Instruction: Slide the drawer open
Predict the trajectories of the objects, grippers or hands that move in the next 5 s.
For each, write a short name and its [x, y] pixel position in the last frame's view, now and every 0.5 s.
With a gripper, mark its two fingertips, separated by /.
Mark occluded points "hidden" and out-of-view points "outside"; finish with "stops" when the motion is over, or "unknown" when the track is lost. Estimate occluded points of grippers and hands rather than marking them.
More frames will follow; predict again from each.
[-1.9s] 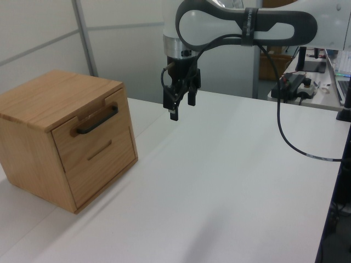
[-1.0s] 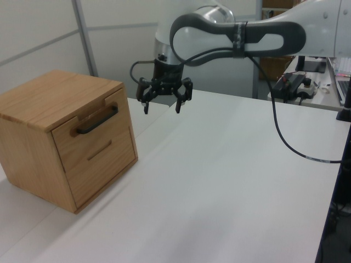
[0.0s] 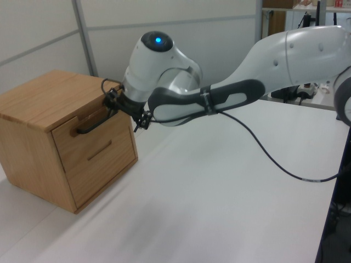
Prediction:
wooden drawer with black handle: [73, 121] [73, 121] [73, 121] [77, 122] [83, 124] [95, 128] [110, 132] [124, 137] [128, 140] stops
gripper: [136, 129]/[112, 115] [123, 128]/[101, 113] [113, 130]/[100, 120] [107, 130]/[105, 129] [113, 130]/[111, 129] [128, 133]/[126, 132] [145, 137]/[144, 136] [164, 141]/[163, 140] [169, 144]/[168, 143] [176, 145]/[166, 139] [186, 139]/[161, 126]

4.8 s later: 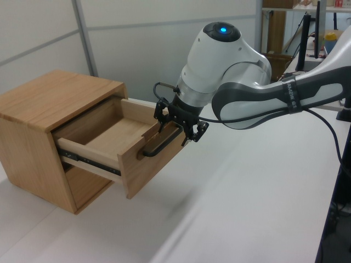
gripper: [182, 143]/[162, 131] [194, 124]/[163, 117] [213, 120]/[186, 129] [219, 121]/[201, 136] [219, 121]/[202, 136] [218, 123]/[202, 137] [220, 123]/[204, 138] [219, 120]/[203, 135] stops

